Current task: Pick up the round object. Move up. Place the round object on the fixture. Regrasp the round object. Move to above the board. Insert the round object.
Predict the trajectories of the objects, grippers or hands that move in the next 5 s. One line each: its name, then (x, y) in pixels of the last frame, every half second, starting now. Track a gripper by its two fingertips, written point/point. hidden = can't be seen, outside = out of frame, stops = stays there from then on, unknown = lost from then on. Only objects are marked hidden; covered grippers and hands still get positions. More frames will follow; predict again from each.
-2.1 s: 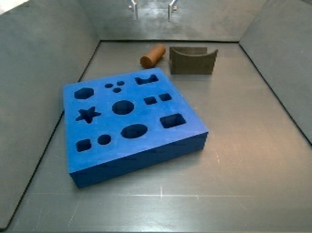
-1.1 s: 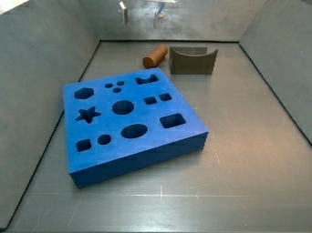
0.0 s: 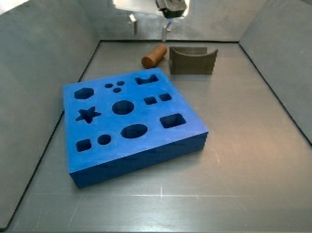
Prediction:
brown cylinder: (154, 56) (154, 56) (154, 56) (154, 56) (154, 56) (155, 56) (156, 54) (156, 46) (156, 29) (156, 10) hidden
gripper: (163, 40)/(137, 36) (171, 44)/(145, 39) (172, 60)/(148, 54) (166, 59)/(141, 54) (162, 59)/(151, 57) (163, 59)/(152, 57) (164, 58)/(153, 56) (166, 50)/(154, 48) (167, 31)/(155, 30) (167, 10)/(154, 8) outside

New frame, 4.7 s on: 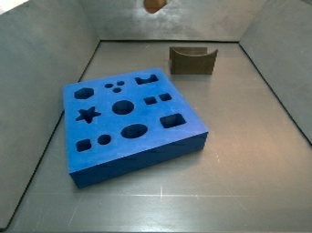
brown cylinder: (156, 1) hidden hidden hidden (198, 1) (195, 0) (193, 2) (193, 4) (192, 29) (193, 48) (193, 50)
gripper: (167, 3)/(154, 2) outside outside outside (205, 2)/(191, 3) (203, 2)/(188, 3) (202, 3)/(188, 3) (202, 7)/(187, 7) (199, 32)/(186, 32) (199, 51)/(187, 51) (206, 52)/(179, 51)

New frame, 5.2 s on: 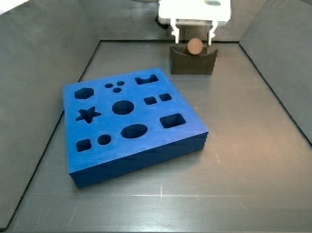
gripper: (208, 46)/(180, 45) (213, 24)/(183, 23) (218, 12)/(186, 11) (225, 2)/outside (224, 3)/outside (223, 3)/outside (221, 3)/outside (220, 3)/outside (220, 1)/outside outside outside

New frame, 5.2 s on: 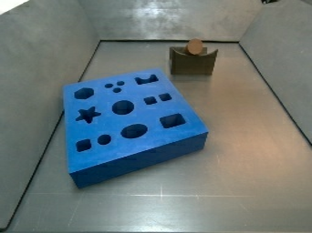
brown cylinder: (192, 51) (192, 51) (192, 51) (192, 51) (192, 51) (193, 47) (197, 28) (200, 14) hidden hidden hidden
gripper: outside outside (214, 2)/outside (208, 27)/(178, 27) (206, 45)/(177, 45) (197, 55)/(184, 55) (205, 34)/(192, 34) (212, 8)/(198, 7) outside outside outside

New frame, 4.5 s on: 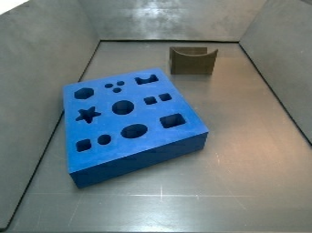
brown cylinder: hidden hidden hidden hidden hidden (161, 33) (158, 37) (154, 42) (150, 48) (139, 71) (129, 80)
gripper: outside outside outside outside (178, 29)/(154, 26) (175, 35)/(151, 33) (174, 37)/(150, 35) (171, 45)/(147, 42) (161, 54)/(138, 52) (151, 77)/(130, 74) (139, 83)/(118, 80)

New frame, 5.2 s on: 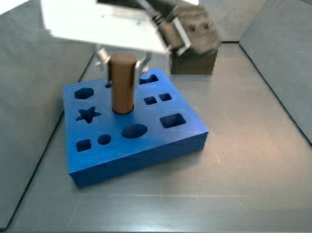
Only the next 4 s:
brown cylinder: (123, 83) (120, 84) (119, 85) (119, 86) (122, 89) (124, 91) (120, 100) (112, 107) (108, 108)
blue board with shaped holes: (131, 125) (131, 125) (131, 125) (131, 124) (131, 124) (131, 124) (126, 125) (117, 127) (111, 127)
gripper: (136, 85)/(115, 82) (131, 88)/(109, 85) (131, 87)/(110, 84) (125, 87)/(103, 84) (136, 89)/(115, 85) (137, 96)/(117, 92) (133, 101)/(113, 99) (124, 110)/(104, 109) (118, 112)/(99, 110)

